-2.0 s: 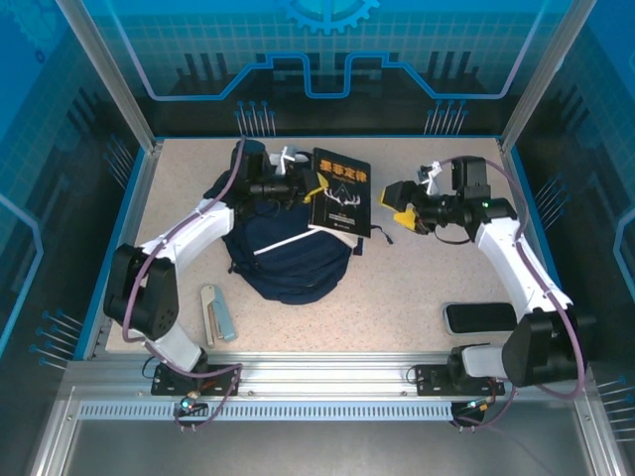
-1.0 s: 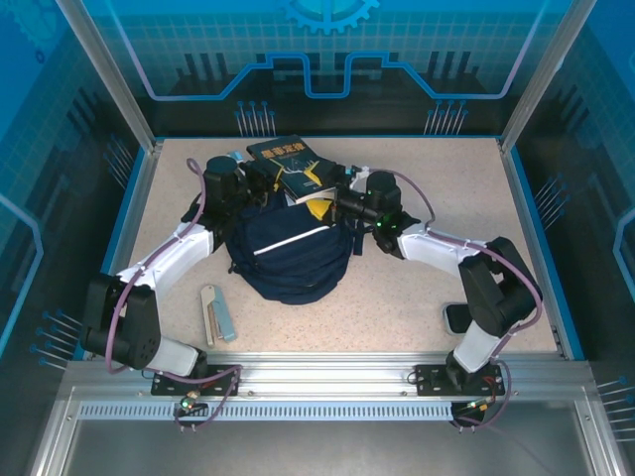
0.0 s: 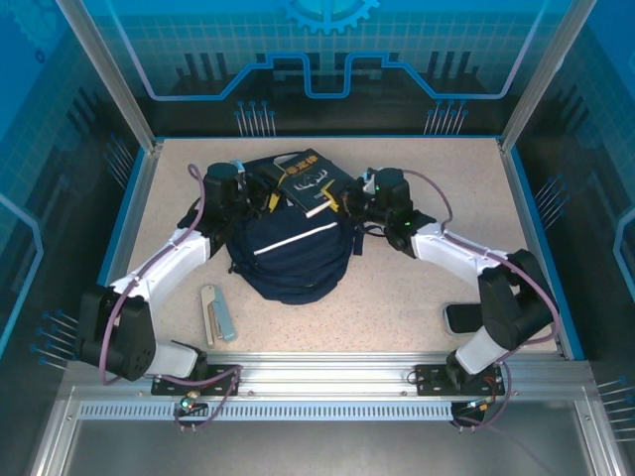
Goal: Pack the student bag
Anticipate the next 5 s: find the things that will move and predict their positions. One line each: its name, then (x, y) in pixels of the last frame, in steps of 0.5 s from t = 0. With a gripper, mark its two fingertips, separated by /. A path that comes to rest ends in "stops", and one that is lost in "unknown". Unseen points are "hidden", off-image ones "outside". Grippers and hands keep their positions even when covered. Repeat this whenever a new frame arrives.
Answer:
black book with gold title: (310, 182) (381, 183) (412, 189) (414, 195) (416, 199) (417, 203) (385, 218) (341, 228) (317, 212) hidden hidden
navy blue backpack: (286, 226) (286, 226) (286, 226) (286, 224) (286, 222) (286, 219) (290, 213) stops
left gripper: (286, 175)/(278, 197) (323, 204)/(314, 223) (335, 242)/(329, 252) (327, 247)/(320, 255) (323, 234)/(317, 241) (320, 222)/(315, 228) (319, 208)/(314, 214) (322, 205)/(317, 211) (322, 203)/(317, 209) stops
right gripper: (322, 189)/(328, 203) (389, 193)/(393, 203) (419, 200)/(423, 209) (421, 206)/(425, 214) (422, 210)/(426, 218) (423, 213)/(427, 221) (396, 225)/(400, 232) (355, 232)/(359, 238) (327, 216)/(331, 223) (317, 211)/(322, 219) (338, 222)/(347, 233)

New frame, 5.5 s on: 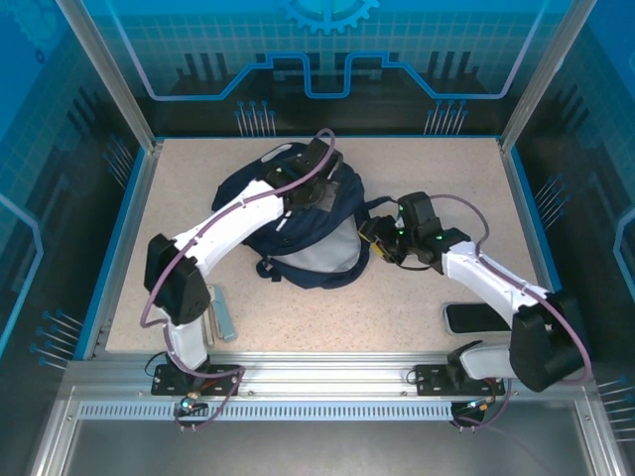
navy blue backpack: (295, 214) (297, 214) (297, 214) (297, 214) (299, 212) (305, 207) (309, 205) (310, 203) (310, 203) (306, 202) (302, 201)
left gripper: (329, 201)/(324, 207) (335, 193)/(329, 211) (267, 236)/(257, 251) (268, 246)/(255, 265) (277, 245)/(270, 260) (283, 246)/(281, 253) (286, 249)/(284, 255) (287, 250)/(285, 256) (287, 248)/(285, 254) (279, 238)/(273, 248) (272, 229)/(261, 242)
right gripper: (359, 233)/(373, 248) (365, 238)/(374, 249) (324, 241)/(330, 252) (312, 242)/(318, 253) (305, 245)/(309, 257) (293, 252)/(296, 267) (290, 258)/(294, 271) (292, 258)/(296, 266) (293, 260)/(297, 267) (304, 260)/(307, 267) (315, 261)/(318, 267)

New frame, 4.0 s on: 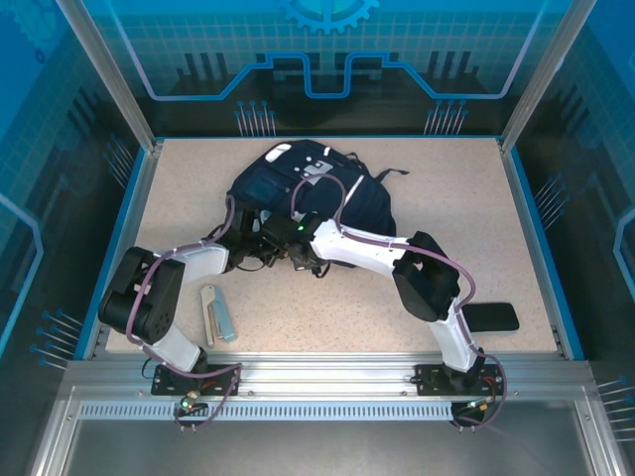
navy blue backpack: (310, 203) (306, 202) (302, 201) (299, 200) (297, 200) (295, 201) (293, 203) stops
left gripper: (287, 248)/(285, 254) (279, 238)/(273, 248) (272, 229)/(261, 242) (265, 222)/(251, 238) (262, 226)/(247, 247) (267, 233)/(252, 255) (276, 241)/(264, 260) (280, 253)/(275, 262) (275, 258)/(273, 263) (270, 258)/(268, 262) (269, 257)/(266, 262)
right gripper: (293, 260)/(297, 267) (304, 260)/(307, 267) (315, 261)/(318, 267) (320, 260)/(323, 267) (310, 260)/(315, 269) (306, 264)/(311, 272) (298, 267)/(303, 274) (302, 265)/(306, 272) (335, 257)/(338, 263) (332, 254)/(335, 260) (330, 254)/(333, 260)

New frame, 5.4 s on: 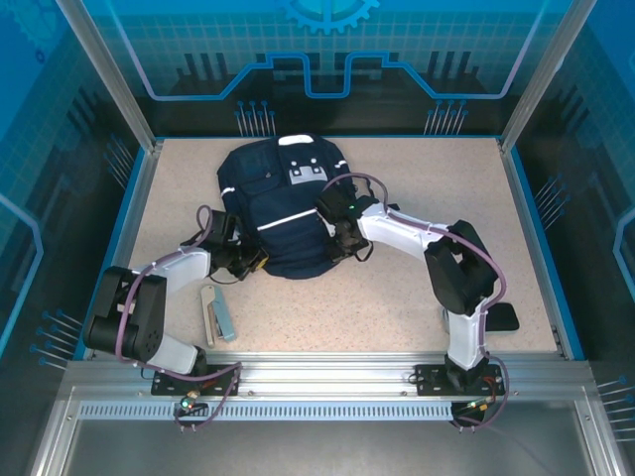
navy blue backpack: (289, 205) (295, 209) (325, 213) (325, 213) (325, 213) (324, 212) (328, 214) stops
left gripper: (268, 257)/(265, 262) (266, 254)/(264, 259) (251, 221)/(243, 233) (271, 244)/(262, 263) (270, 250)/(266, 260) (268, 253)/(265, 259) (292, 245)/(289, 254) (333, 229)/(328, 244) (371, 251)/(362, 263) (372, 257)/(363, 267) (364, 258)/(356, 267)
right gripper: (330, 254)/(333, 260) (334, 261)/(337, 267) (291, 280)/(295, 287) (289, 279)/(293, 286) (306, 276)/(309, 283) (340, 261)/(343, 268) (366, 239)/(370, 246) (386, 215)/(392, 225) (397, 207)/(405, 219) (392, 207)/(400, 217) (383, 207)/(390, 215)

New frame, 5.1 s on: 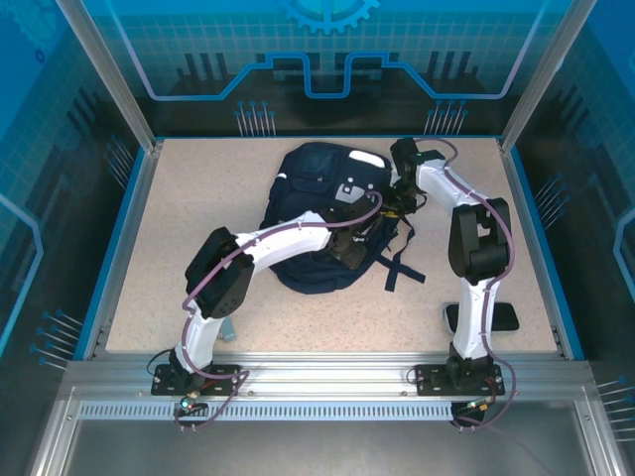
left gripper: (362, 258)/(354, 267) (360, 258)/(353, 265) (353, 252)/(347, 262) (343, 243)/(338, 256) (338, 234)/(333, 249) (346, 220)/(341, 233) (351, 211)/(346, 222) (349, 209)/(345, 218) stops
right gripper: (381, 207)/(388, 215) (379, 212)/(385, 219) (374, 210)/(381, 216) (369, 204)/(377, 209) (369, 204)/(375, 211) (371, 207)/(376, 215) (366, 217)/(371, 225) (361, 227)/(365, 235) (364, 220)/(369, 230) (363, 225)/(368, 233) (359, 238)/(362, 245)

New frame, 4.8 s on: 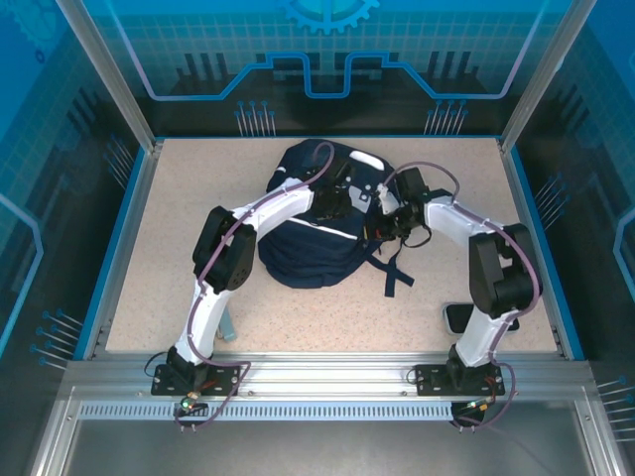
left gripper: (349, 206)/(345, 215) (350, 206)/(346, 215) (345, 208)/(338, 221) (347, 237)/(333, 252) (353, 254)/(335, 267) (349, 257)/(335, 269) (346, 256)/(335, 268) (343, 256)/(339, 266) stops
right gripper: (364, 233)/(368, 240) (350, 245)/(353, 253) (353, 238)/(360, 247) (356, 235)/(374, 243) (361, 237)/(382, 247) (364, 239)/(384, 250) (355, 238)/(371, 249) (347, 237)/(357, 248) (348, 241)/(356, 251) (348, 242)/(358, 257) (349, 244)/(355, 252)

